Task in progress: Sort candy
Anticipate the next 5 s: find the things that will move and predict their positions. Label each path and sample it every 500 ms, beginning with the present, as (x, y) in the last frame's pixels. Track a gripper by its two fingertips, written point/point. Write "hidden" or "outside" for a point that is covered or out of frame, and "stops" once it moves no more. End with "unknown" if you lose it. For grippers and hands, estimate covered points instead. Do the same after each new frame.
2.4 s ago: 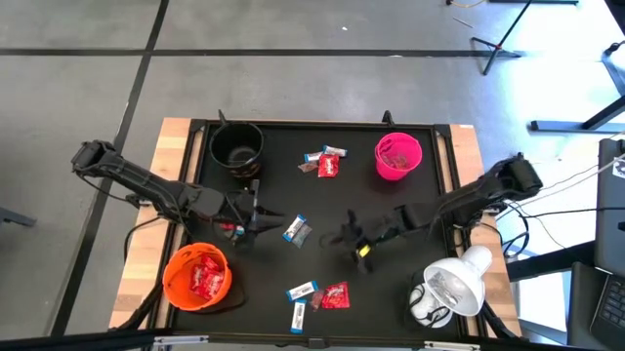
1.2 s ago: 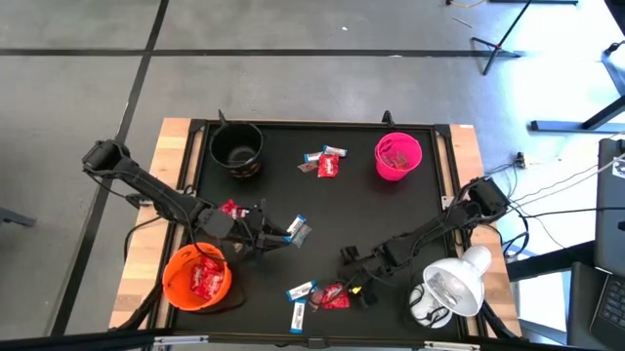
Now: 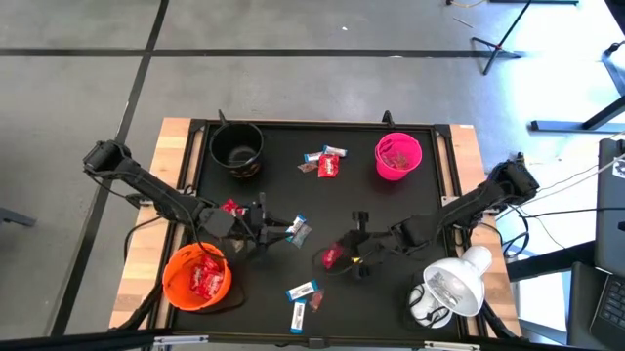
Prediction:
red candy packet: (332, 255) (326, 236) (321, 229) (316, 226) (311, 223) (305, 224) (242, 243) (206, 258) (198, 269) (199, 276) (200, 279)
left gripper: (294, 224)/(292, 234) (308, 218)/(306, 233) (314, 214)/(312, 234) (314, 215)/(313, 234) (311, 220)/(311, 227) (302, 224)/(301, 229) (241, 244)/(237, 247) (206, 258)/(200, 263) (205, 268)/(195, 277) (240, 274)/(228, 287) (272, 289)/(261, 303)
right gripper: (332, 252)/(335, 256) (327, 231)/(328, 237) (324, 220)/(323, 225) (320, 215)/(319, 221) (318, 214)/(317, 222) (323, 212)/(320, 223) (328, 211)/(325, 227) (330, 211)/(328, 229) (332, 211)/(329, 229) stops

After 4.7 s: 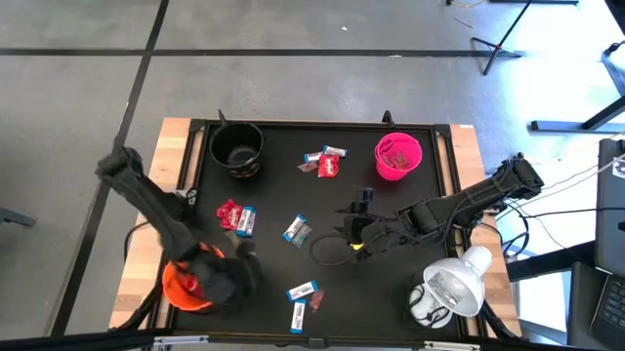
blue and white candy bar: (302, 291) (302, 291) (302, 291) (302, 290) (303, 290) (303, 290) (303, 291) (302, 279) (274, 205) (245, 151) (240, 148)
left gripper: (254, 277)/(241, 291) (284, 297)/(273, 312) (292, 293)/(280, 310) (295, 290)/(288, 306) (295, 290)/(291, 304) (294, 290)/(292, 302) (294, 292)/(294, 299) (293, 281)/(294, 287) (267, 209)/(270, 213) (242, 154)/(247, 156) (247, 172)/(249, 176)

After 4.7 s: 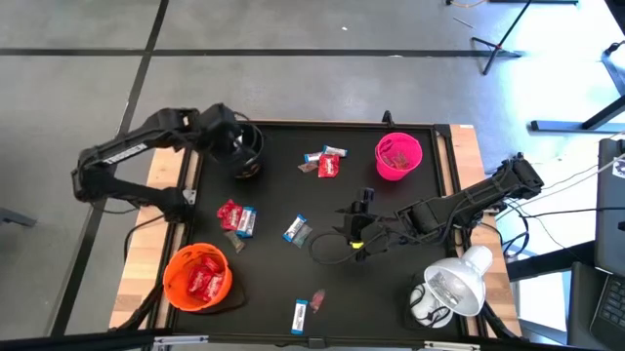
blue and white candy bar: (239, 144) (241, 150) (243, 156) stops
blue and white candy bar: (299, 317) (299, 317) (299, 317) (299, 317) (299, 317) (298, 312) (298, 311) (298, 310) hidden (299, 287) hidden
left gripper: (237, 146)/(242, 148) (253, 189)/(253, 195) (268, 231)/(263, 241) (296, 288)/(288, 299) (307, 304)/(292, 313) (306, 305)/(291, 312) (304, 306)/(292, 312) (303, 307)/(294, 312) (303, 298)/(295, 303) (301, 290)/(292, 297) (303, 287)/(291, 293)

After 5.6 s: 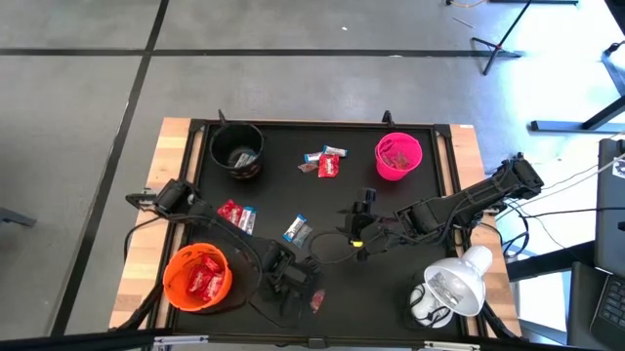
blue and white candy bar: hidden hidden hidden hidden hidden (304, 278) (304, 276) hidden hidden (246, 139) (243, 154)
left gripper: (307, 286)/(290, 290) (310, 285)/(288, 289) (311, 283)/(289, 284) (313, 280)/(290, 279) (313, 278)/(293, 276) (307, 278)/(299, 277) (307, 276)/(300, 275) (298, 259)/(291, 258) (269, 188)/(262, 189) (250, 142)/(241, 145) (253, 148)/(238, 155)

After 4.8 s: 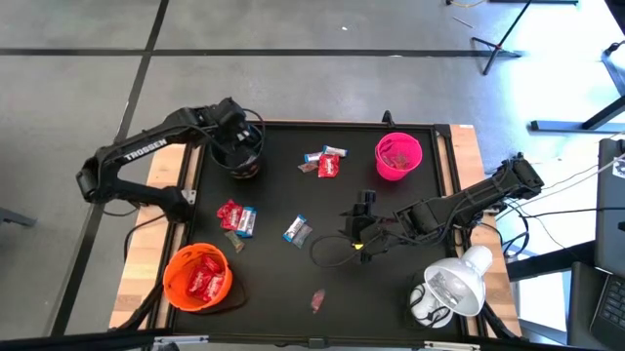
small pink wrapped candy: (317, 300) (317, 300) (316, 299) (313, 292) (309, 280) (324, 239) (369, 167) (387, 153) (391, 154) stops
left gripper: (252, 148)/(238, 154) (253, 144)/(240, 159) (260, 153)/(255, 175) (274, 175)/(274, 193) (279, 180)/(278, 198) (281, 182)/(279, 199) (279, 190)/(276, 207) (278, 193)/(275, 210) (270, 199)/(265, 219) (261, 206)/(253, 229) (254, 212)/(243, 237)
right gripper: (339, 214)/(338, 231) (326, 249)/(331, 266) (312, 288)/(322, 301) (310, 290)/(317, 298) (309, 280)/(311, 285) (327, 242)/(329, 247) (368, 169)/(369, 174) (393, 147)/(394, 157) (391, 145)/(392, 157) (383, 145)/(383, 159) (377, 148)/(375, 163)

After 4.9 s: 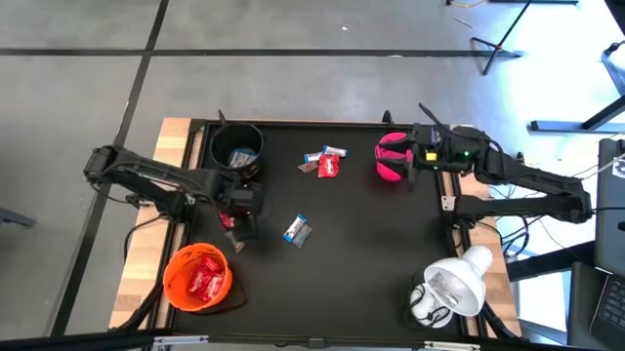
blue and white candy bar: hidden (242, 220) (242, 220) (243, 219) (247, 216) hidden hidden hidden (250, 155) stops
left gripper: (254, 212)/(243, 237) (252, 213)/(244, 236) (252, 214)/(244, 235) (250, 215)/(245, 226) (250, 214)/(246, 221) (263, 203)/(259, 210) (246, 155)/(241, 159) (244, 150)/(239, 154) (252, 148)/(235, 159) (247, 173)/(231, 187) (242, 199)/(226, 215)
right gripper: (377, 145)/(376, 160) (375, 160)/(373, 175) (374, 166)/(372, 181) (374, 166)/(372, 181) (373, 167)/(371, 182) (371, 168)/(369, 184) (368, 169)/(367, 186) (367, 169)/(366, 186) (367, 169)/(366, 186) (365, 171)/(364, 188) (364, 173)/(363, 191)

